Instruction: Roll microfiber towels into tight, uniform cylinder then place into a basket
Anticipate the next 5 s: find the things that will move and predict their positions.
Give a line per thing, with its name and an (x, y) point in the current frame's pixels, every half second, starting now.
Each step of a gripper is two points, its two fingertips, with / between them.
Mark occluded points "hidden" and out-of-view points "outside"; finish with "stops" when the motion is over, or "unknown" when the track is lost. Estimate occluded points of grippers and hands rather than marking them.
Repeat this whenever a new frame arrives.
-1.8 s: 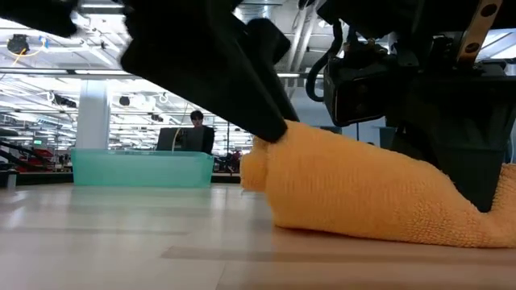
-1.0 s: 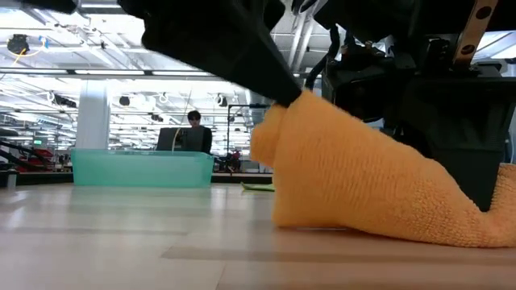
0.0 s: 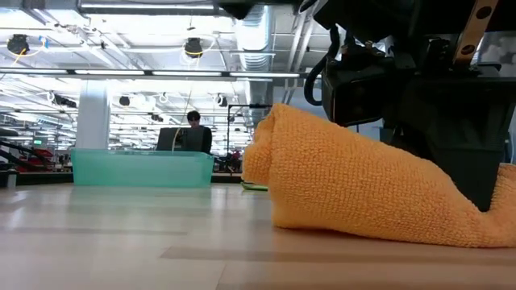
orange microfiber towel: (387, 188) (391, 200) (391, 206) (389, 202) (384, 202) (375, 200) (366, 198) (358, 197) stops
robot's left gripper: outside (317, 157)/(311, 158) (291, 214)/(288, 216) (286, 213)/(283, 214) (283, 209)/(280, 210) (287, 206)/(284, 207) stops
robot's right gripper: (475, 224)/(467, 232) (473, 223)/(465, 231) (468, 218)/(460, 229) (454, 206)/(439, 237) (451, 208)/(439, 231) (457, 215)/(441, 234) (444, 181)/(430, 223) (401, 174)/(392, 201) (407, 149)/(397, 174) (402, 96)/(383, 119) (414, 139)/(376, 148)

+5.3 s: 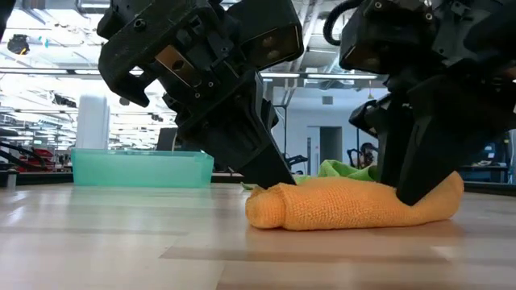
orange microfiber towel: (355, 203) (355, 198) (355, 198) (354, 199) (353, 200) (352, 202) (351, 202) (349, 200) (347, 197) (331, 195) (312, 194)
robot's left gripper: (291, 203)/(289, 204) (308, 125)/(308, 123) (345, 153)/(351, 150) (356, 135)/(368, 127) (301, 193)/(330, 183) (294, 233)/(325, 229) (307, 235)/(320, 235) (308, 238)/(311, 238) (298, 246)/(301, 246) (281, 251)/(283, 252) (247, 230)/(247, 231)
robot's right gripper: (414, 206)/(389, 204) (423, 228)/(399, 223) (413, 225)/(394, 222) (411, 224)/(391, 221) (409, 224)/(390, 221) (401, 220)/(383, 218) (400, 220)/(382, 217) (399, 217)/(378, 215) (396, 172)/(368, 178) (397, 70)/(381, 80) (386, 138)/(363, 136)

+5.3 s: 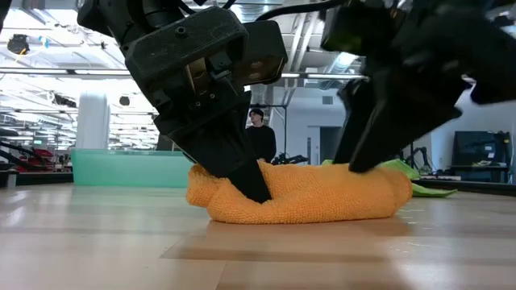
orange microfiber towel: (300, 193) (299, 195) (265, 176) (202, 110) (182, 96) (174, 97) (171, 113) (168, 129) (166, 137) (166, 133) (163, 134)
robot's left gripper: (243, 232)/(243, 233) (241, 233)/(241, 234) (218, 191)/(217, 191) (163, 118)/(162, 118) (165, 87)/(165, 87) (160, 99)/(160, 99) (148, 122)/(149, 122) (149, 143)/(149, 143) (144, 144)/(146, 143) (136, 128)/(139, 127) (133, 103)/(135, 101)
robot's right gripper: (355, 165)/(336, 160) (377, 232)/(356, 228) (334, 202)/(331, 203) (233, 104)/(232, 107) (201, 63)/(201, 65) (184, 93)/(185, 94) (173, 122)/(175, 123) (179, 131)/(180, 132) (177, 128)/(178, 129) (179, 133)/(180, 134) (178, 132)/(180, 133)

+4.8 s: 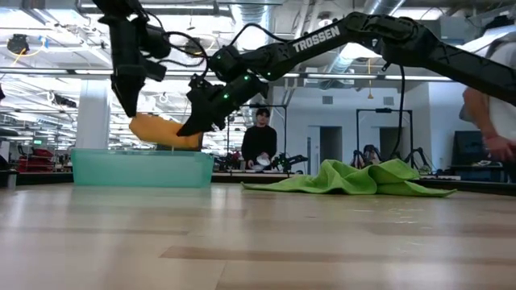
orange microfiber towel: (165, 131) (160, 138) (162, 146) (159, 152) (156, 170) stops
robot's left gripper: (130, 117)/(131, 116) (131, 84)/(134, 82) (129, 82)/(132, 80) (129, 82)/(132, 80) (129, 82)/(132, 80) (129, 82)/(132, 79) (148, 70)/(149, 62) (185, 50)/(184, 41) (241, 81)/(235, 76) (274, 157)/(270, 161) (271, 194)/(269, 199)
robot's right gripper: (177, 129)/(178, 129) (174, 135)/(175, 136) (180, 143)/(181, 143) (173, 142)/(175, 142) (172, 145)/(177, 142) (224, 113)/(224, 115) (293, 60)/(292, 66) (344, 74)/(342, 79) (365, 95)/(362, 99) (382, 95)/(377, 99) (383, 92)/(377, 97)

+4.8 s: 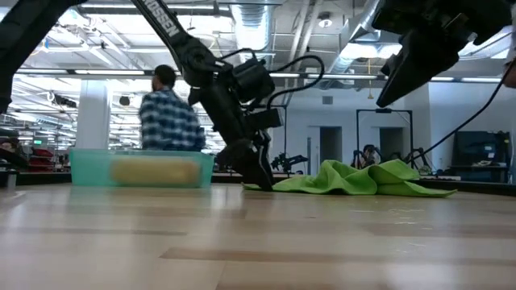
green microfiber towel: (352, 180) (352, 180) (347, 182) (284, 191) (252, 196) (242, 198) (243, 198) (251, 199) (265, 192) (270, 159) (270, 144)
robot's left gripper: (273, 185)/(269, 191) (263, 202)/(262, 203) (250, 208)/(250, 208) (177, 204)/(176, 205) (81, 216)/(80, 216) (89, 214)/(88, 214) (89, 213)/(89, 213) (84, 215)/(84, 215) (51, 217)/(50, 217) outside (46, 86)/(45, 86)
robot's right gripper: (385, 95)/(379, 100) (385, 94)/(380, 99) (416, 90)/(409, 96) (461, 59)/(447, 67) (498, 159)/(474, 155) (447, 191)/(431, 185) (473, 220)/(434, 205) (460, 214)/(458, 214) outside outside outside

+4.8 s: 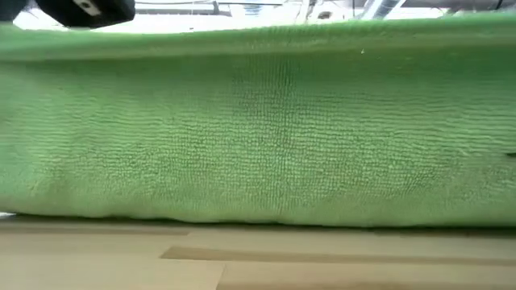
green microfiber towel: (270, 129) (270, 167) (272, 182) (275, 189) (277, 197) (278, 201) (278, 202) (290, 201) (307, 200) (313, 200) (313, 200)
robot's left gripper: outside (122, 101)/(122, 101) (140, 136)/(140, 136) (149, 133)/(146, 137) (143, 133)/(135, 141) (194, 131)/(189, 135) (246, 163)/(253, 163) (230, 198)/(235, 202) (259, 177)/(261, 184) (331, 103)/(340, 100) (375, 162)/(390, 165)
robot's right gripper: outside outside (456, 137)/(455, 137) (433, 138)/(433, 138) (411, 142)/(410, 142) (440, 147)/(430, 144) (411, 92)/(405, 89) (383, 48)/(388, 50) (382, 41)/(387, 45) (389, 35)/(392, 40) (388, 36)/(392, 41)

